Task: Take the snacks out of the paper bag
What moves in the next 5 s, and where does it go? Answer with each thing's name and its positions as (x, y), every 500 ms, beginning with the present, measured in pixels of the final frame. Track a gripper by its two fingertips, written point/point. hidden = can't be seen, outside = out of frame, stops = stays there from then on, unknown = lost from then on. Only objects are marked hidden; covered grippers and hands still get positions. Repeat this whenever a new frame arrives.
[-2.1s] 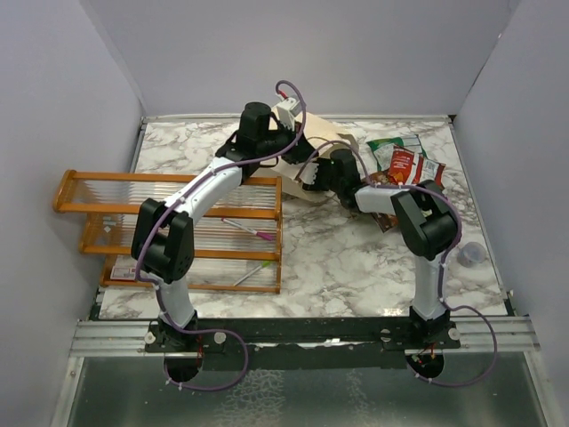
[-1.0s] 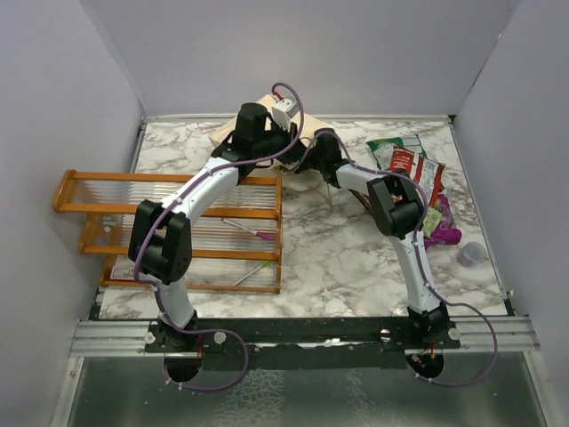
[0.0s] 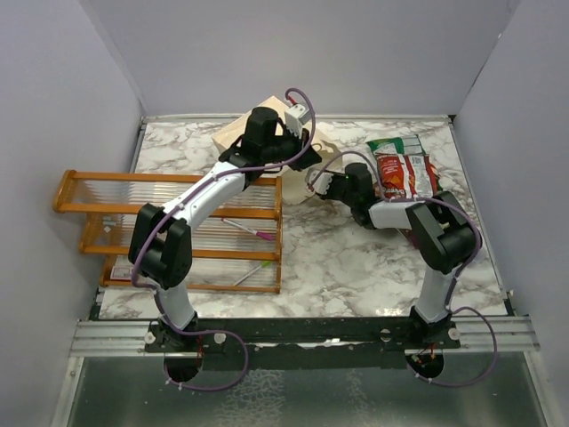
paper bag: (279, 149) (278, 150) (274, 150) (269, 149) stops
robot's right gripper: (326, 181)/(329, 174) (305, 174)/(305, 150) (293, 172)/(288, 149) (287, 168)/(284, 156) (292, 172)/(292, 171) (302, 187)/(303, 183) (283, 187)/(289, 165) (267, 179)/(268, 152) (265, 178)/(264, 154) (280, 164)/(280, 163) (297, 170)/(297, 169)

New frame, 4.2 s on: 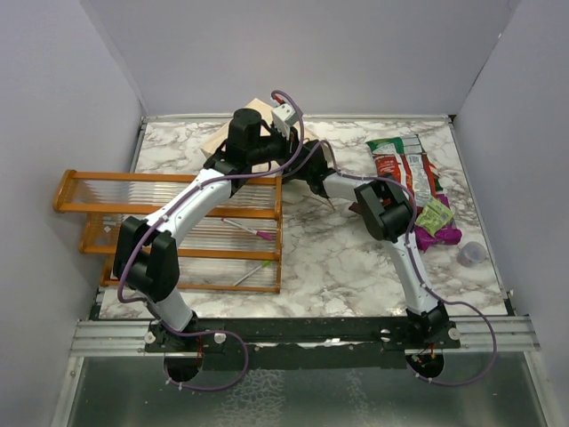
paper bag: (268, 147) (269, 148) (269, 148) (268, 148) (264, 147) (264, 146) (271, 151) (277, 156) (279, 158) (282, 161) (284, 164)
yellow candy packet: hidden hidden hidden hidden hidden hidden hidden (323, 208) (345, 235) (360, 243) (364, 243)
robot's left gripper: (313, 153)/(313, 153) (313, 154)/(313, 154) (314, 155)/(314, 155) (315, 155)/(315, 155) (312, 151)/(312, 151) (312, 149)/(312, 149) (313, 150)/(313, 150) (305, 149)/(305, 149) (303, 146)/(303, 146) (307, 148)/(307, 148) (315, 154)/(315, 154)
robot's right gripper: (270, 172)/(270, 160) (287, 166)/(287, 165) (296, 175)/(298, 171) (275, 178)/(278, 149) (277, 178)/(281, 151) (286, 182)/(288, 175) (295, 200)/(296, 198) (324, 197)/(325, 196) (342, 230)/(344, 230) (365, 238)/(370, 240) (331, 238)/(345, 228)

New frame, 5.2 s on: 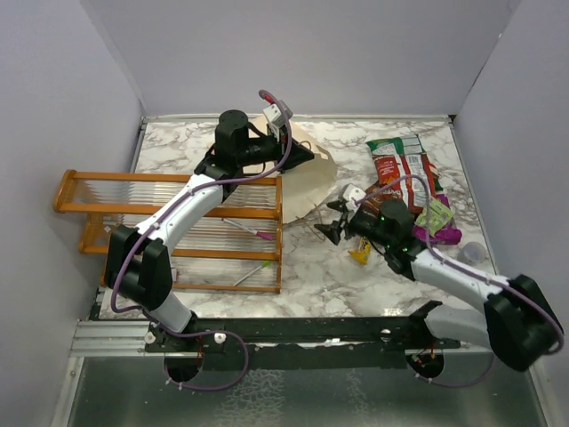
paper bag: (284, 165) (283, 163) (278, 159) (267, 153) (264, 151) (268, 153) (273, 157) (285, 165) (289, 169) (306, 172) (330, 191)
teal snack bag: hidden hidden hidden hidden hidden hidden (298, 186) (324, 160) (342, 150) (361, 151) (377, 152)
robot's left gripper: (314, 154)/(314, 154) (314, 155)/(314, 155) (314, 155)/(314, 155) (315, 154)/(315, 154) (316, 155)/(316, 155) (303, 147)/(303, 147) (301, 146)/(302, 146) (308, 115)/(308, 116) (312, 142)/(312, 142) (331, 102)/(331, 102) (340, 145)/(340, 145)
robot's right gripper: (315, 224)/(326, 205) (290, 194)/(290, 173) (284, 182)/(278, 165) (271, 167)/(265, 152) (261, 160)/(260, 158) (282, 163)/(282, 162) (303, 185)/(303, 184) (332, 178)/(333, 177) (366, 153)/(368, 152) (390, 157)/(392, 156) (404, 158)/(405, 157)

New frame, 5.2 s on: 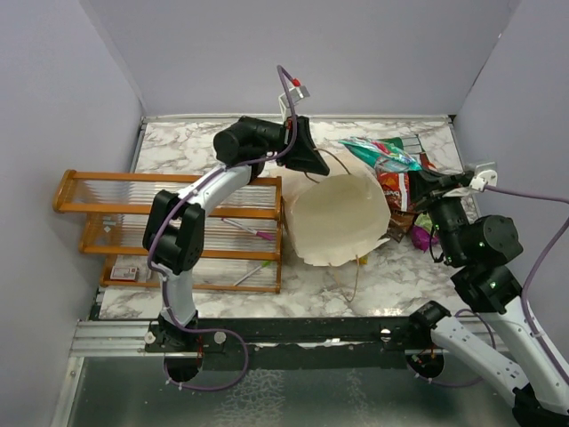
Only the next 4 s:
paper bag: (333, 209) (317, 181) (300, 152) (290, 135) stops
yellow candy packet: (365, 243) (365, 243) (365, 243) (365, 243) (369, 244) (383, 250) stops
teal snack bag: (380, 155) (381, 166) (382, 177) (377, 193) (354, 221) (353, 235) (351, 240) stops
red chip bag: (406, 181) (406, 181) (406, 181) (406, 181) (406, 181) (402, 181) (390, 181) (377, 184) (373, 185)
robot's left gripper: (329, 170)/(329, 170) (323, 120)/(323, 120) (279, 110)/(279, 110) (251, 106)/(256, 102) (223, 93)/(238, 87) (196, 107)/(223, 104) (168, 103)/(204, 108) (120, 109)/(172, 119) (103, 121)/(160, 132)
robot's right gripper: (408, 161)/(409, 161) (409, 164)/(411, 164) (412, 172)/(413, 172) (407, 194)/(409, 194) (372, 232)/(373, 232) (349, 231)/(376, 225) (422, 176)/(456, 169) (475, 153)/(516, 149) (476, 146)/(518, 145)

